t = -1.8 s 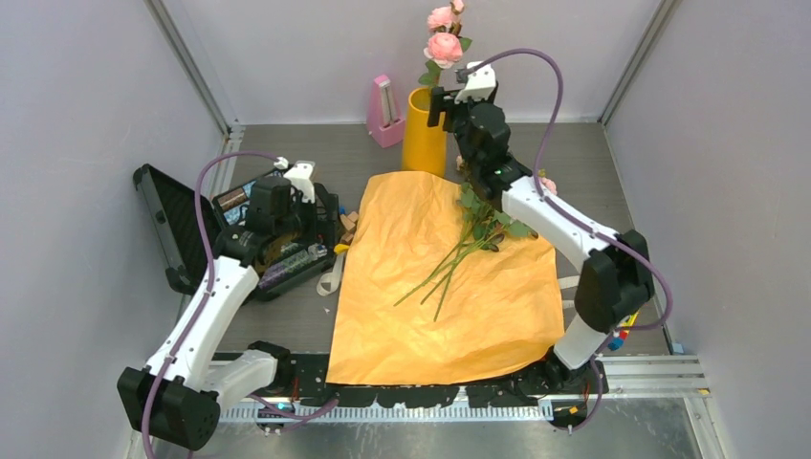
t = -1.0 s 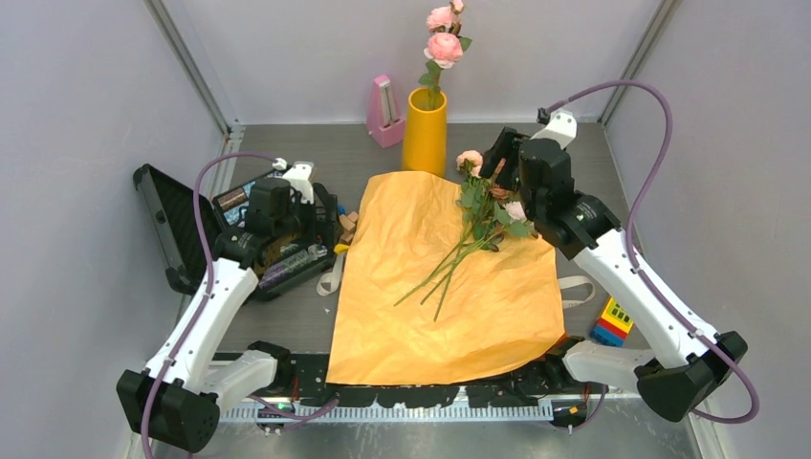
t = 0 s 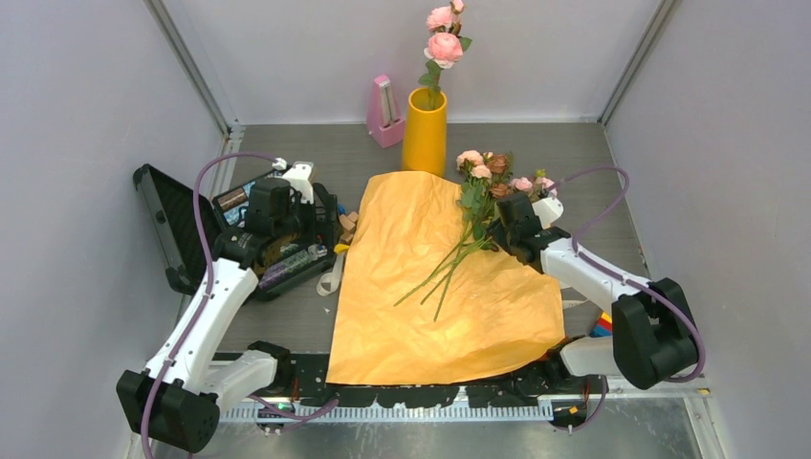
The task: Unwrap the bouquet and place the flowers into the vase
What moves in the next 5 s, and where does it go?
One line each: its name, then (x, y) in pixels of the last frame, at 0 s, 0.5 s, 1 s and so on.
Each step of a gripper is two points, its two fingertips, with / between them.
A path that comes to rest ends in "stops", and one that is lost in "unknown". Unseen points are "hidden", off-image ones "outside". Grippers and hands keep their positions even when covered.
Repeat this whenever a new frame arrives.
pale pink rose stem with bud: (487, 237) (487, 237) (489, 236) (496, 226) (509, 212) (521, 184) (509, 133) (490, 51) (485, 19) (474, 23) (465, 20)
robot's right gripper: (494, 227)/(504, 237) (502, 224)/(510, 233) (499, 222)/(503, 225) (514, 205)/(515, 206) (522, 199)/(523, 201) (534, 179)/(536, 181) (510, 129)/(512, 129) (494, 42)/(496, 42) outside outside outside

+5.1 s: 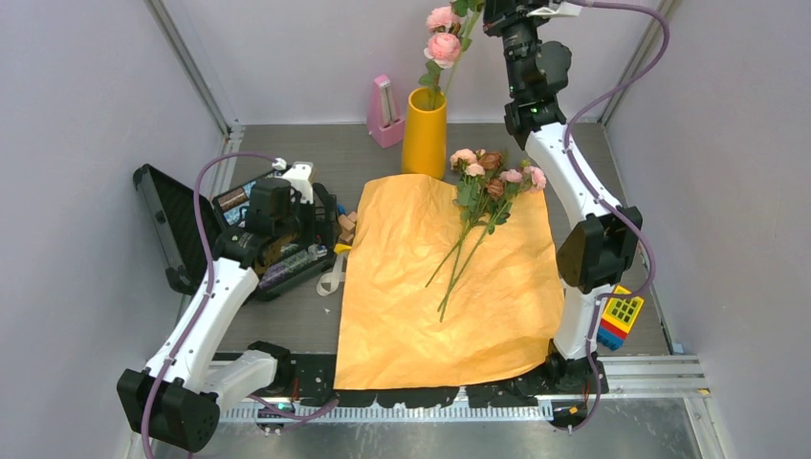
pale pink rose stem with bud: (464, 19) (458, 36) (458, 51) (456, 58) (454, 65) (454, 69) stops
robot's left gripper: (304, 224)/(341, 228) (304, 224)/(340, 228) (304, 223)/(340, 228) (304, 223)/(340, 228) (304, 223)/(340, 228) (304, 223)/(340, 228) (304, 223)/(340, 228) (304, 223)/(340, 228) (304, 223)/(340, 228) (302, 219)/(339, 224) (301, 191)/(339, 196)
robot's right gripper: outside (460, 34)/(462, 34) (463, 48)/(465, 48) (456, 56)/(458, 57) (450, 73)/(452, 73) (447, 75)/(453, 76) (442, 87)/(458, 90) (443, 87)/(470, 91) (461, 91)/(489, 96) (492, 138)/(521, 146) (483, 186)/(499, 190)

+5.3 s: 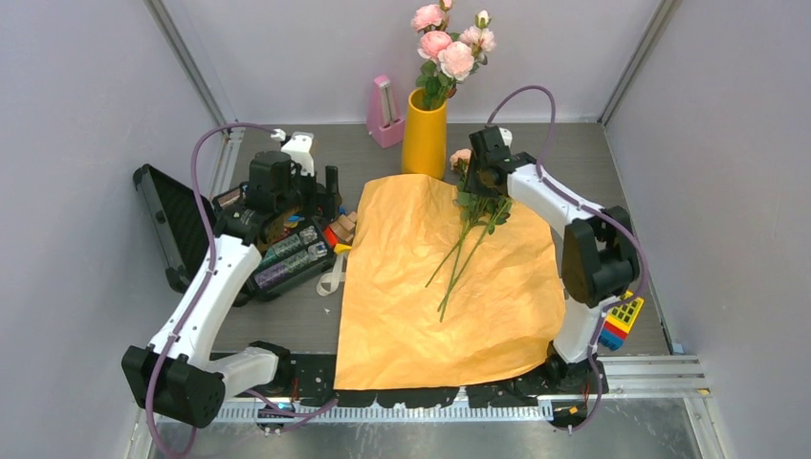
peach rose stem: (465, 213) (465, 213) (466, 213) (467, 213) (470, 213) (473, 215) (477, 218) (487, 194) (503, 147) (519, 100) (494, 55)
robot's right gripper: (469, 190)/(481, 192) (461, 197)/(471, 198) (463, 204)/(471, 204) (461, 204)/(469, 204) (463, 204)/(474, 205) (468, 206)/(478, 208) (476, 207)/(476, 207) (474, 191)/(475, 191) (485, 173)/(485, 173) (513, 120)/(513, 120) (496, 34)/(496, 34)

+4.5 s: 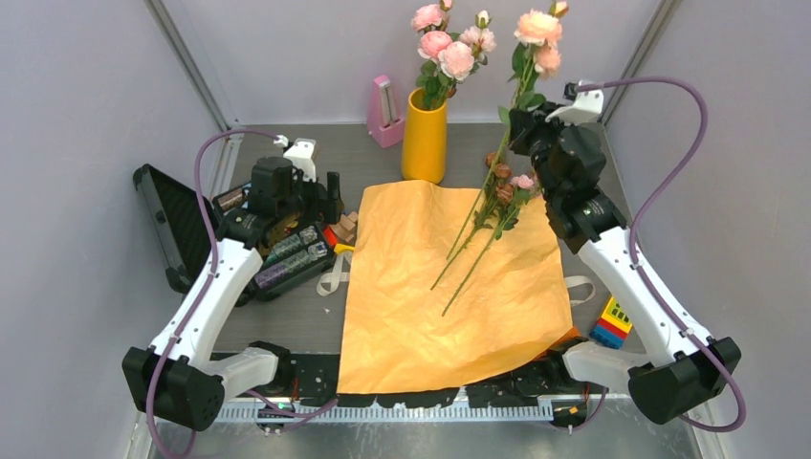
peach rose stem: (521, 95) (491, 50) (469, 24) (455, 18) (450, 18) (441, 23) (432, 30) (431, 38) (429, 49) (429, 58) (431, 65)
robot's right gripper: (515, 111)/(515, 111) (493, 29)/(493, 29) outside outside outside outside (425, 19)/(425, 19) (431, 46)/(431, 46) (435, 64)/(435, 64) (434, 81)/(434, 81) (435, 85)/(438, 85)

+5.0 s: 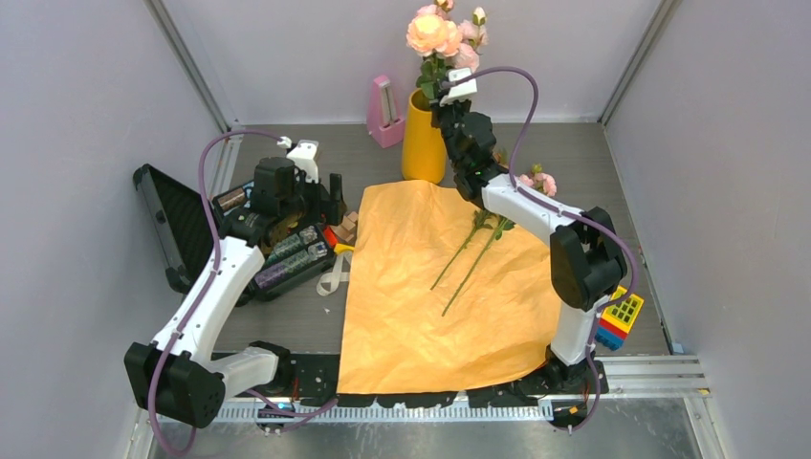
robot's right gripper: (436, 85)/(437, 84) (433, 89)/(444, 86) (435, 98)/(460, 92) (466, 111)/(501, 107) (530, 156)/(559, 164) (521, 201)/(540, 213) (510, 214)/(524, 224) (500, 222)/(515, 231) (506, 225)/(517, 231) (508, 224)/(518, 229) (510, 223)/(512, 224)

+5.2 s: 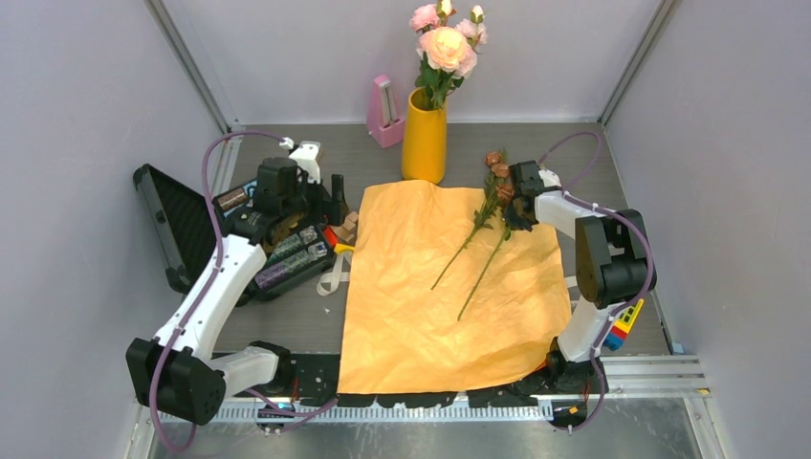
peach rose stem: (440, 75) (440, 75) (440, 75) (440, 75) (440, 75) (440, 75) (440, 75) (440, 74) (446, 72) (452, 69) (457, 66)
pink two-bloom flower stem: (512, 222) (525, 213) (541, 195) (526, 164) (483, 122) (436, 80) (389, 52) (368, 20) (375, 28) (383, 36) (389, 43)
robot's right gripper: (513, 223)/(513, 224) (525, 214)/(526, 215) (536, 207)/(537, 207) (531, 184)/(531, 185) (482, 160)/(483, 160) (435, 112)/(436, 112) (388, 60)/(389, 60) (368, 19)/(369, 18) outside (383, 7)/(383, 7) (393, 53)/(393, 53)

